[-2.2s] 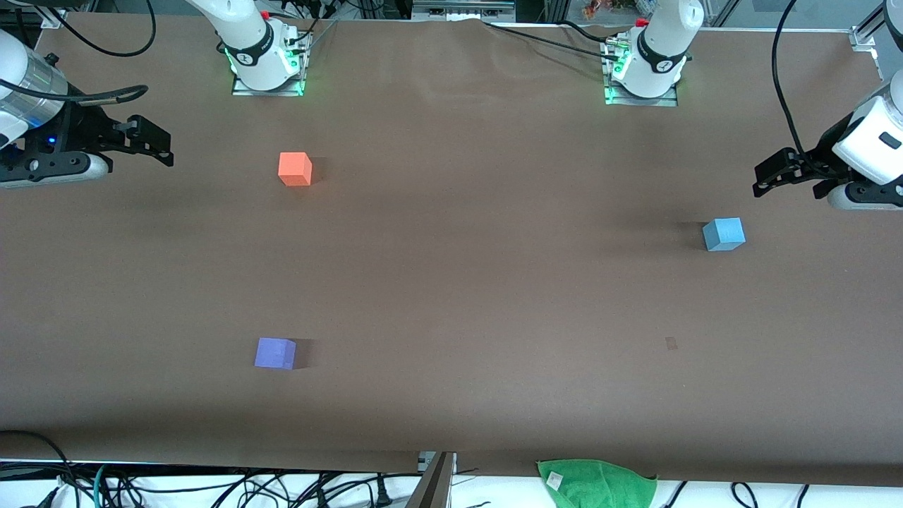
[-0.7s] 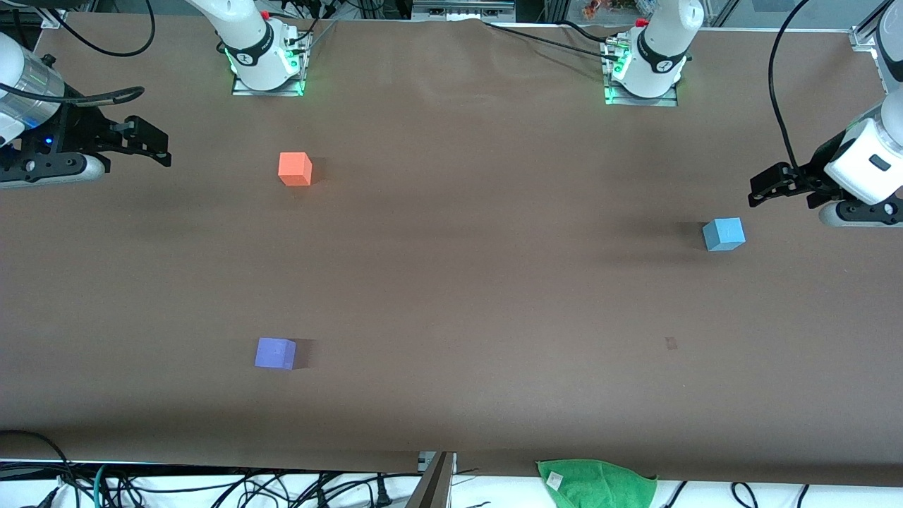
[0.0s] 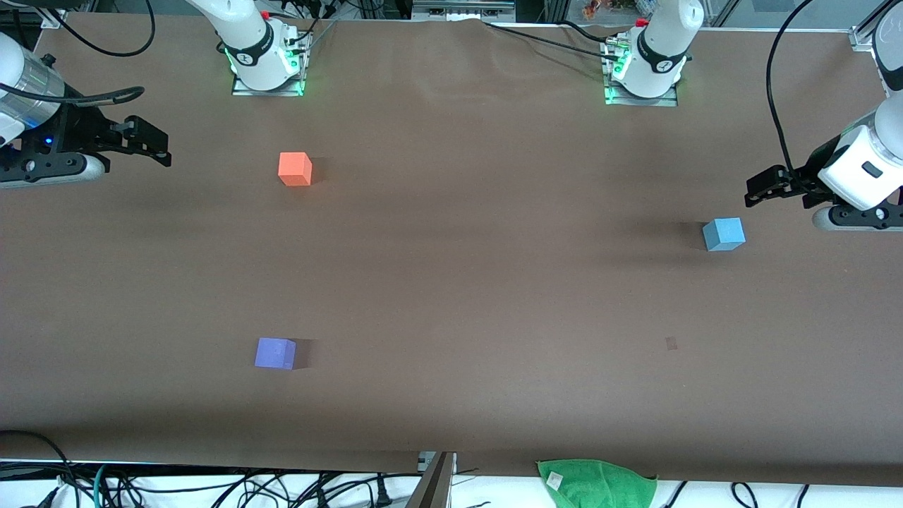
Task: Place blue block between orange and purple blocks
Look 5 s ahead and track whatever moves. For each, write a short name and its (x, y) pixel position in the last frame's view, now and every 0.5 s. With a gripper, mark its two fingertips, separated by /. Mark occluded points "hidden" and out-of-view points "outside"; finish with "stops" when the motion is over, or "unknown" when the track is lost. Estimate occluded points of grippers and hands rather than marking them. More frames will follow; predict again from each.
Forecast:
blue block: (724, 234) (724, 234) (724, 234) (724, 234) (724, 234) (729, 241) (717, 252) (633, 254) (539, 249) (506, 248) (474, 247)
robot's left gripper: (749, 201)/(802, 202) (753, 204)/(805, 205) (743, 244)/(786, 242) (720, 251)/(758, 251) (711, 235)/(747, 236) (711, 235)/(733, 236) (721, 251)/(746, 253) (616, 243)/(642, 245) (498, 244)/(522, 247) (458, 246)/(487, 247) (471, 238)/(512, 238)
robot's right gripper: (110, 165)/(167, 161) (111, 164)/(167, 159) (109, 164)/(165, 161) (109, 164)/(165, 161) (109, 164)/(165, 161) (109, 164)/(165, 161) (109, 164)/(165, 161) (109, 164)/(165, 160) (109, 168)/(165, 164) (107, 171)/(163, 168) (99, 177)/(154, 175)

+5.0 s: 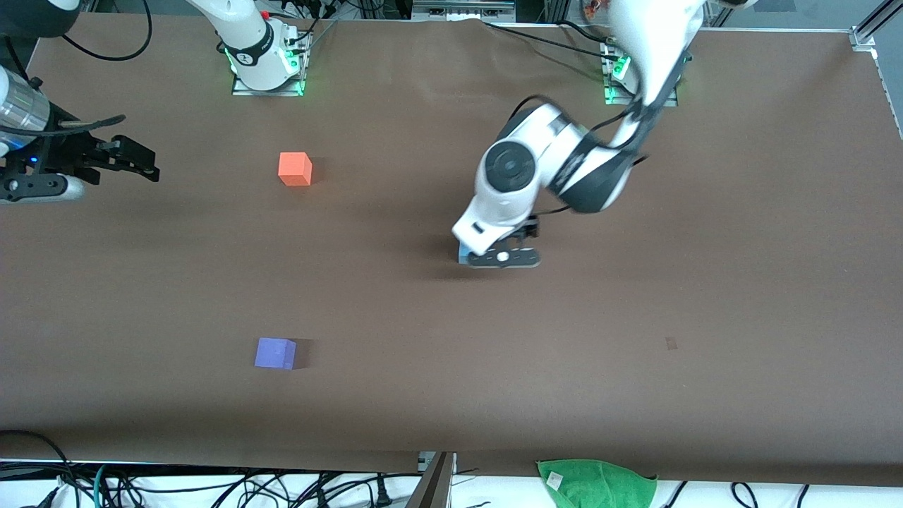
blue block: (473, 247) (473, 247) (473, 247) (473, 247) (473, 247) (473, 247) (463, 253) (409, 267) (339, 269) (302, 252) (285, 247)
robot's left gripper: (474, 237)/(515, 236) (606, 232)/(657, 225) (735, 217)/(792, 216) (751, 172)/(806, 171) (751, 176)/(806, 177) stops
robot's right gripper: (99, 177)/(155, 175) (181, 209)/(231, 204) (307, 216)/(353, 216) (408, 240)/(447, 248) (450, 233)/(484, 245) (450, 237)/(483, 249) (455, 247)/(475, 253) (389, 271)/(413, 273) (306, 263)/(331, 260) (265, 241)/(287, 240) (264, 247)/(293, 247)

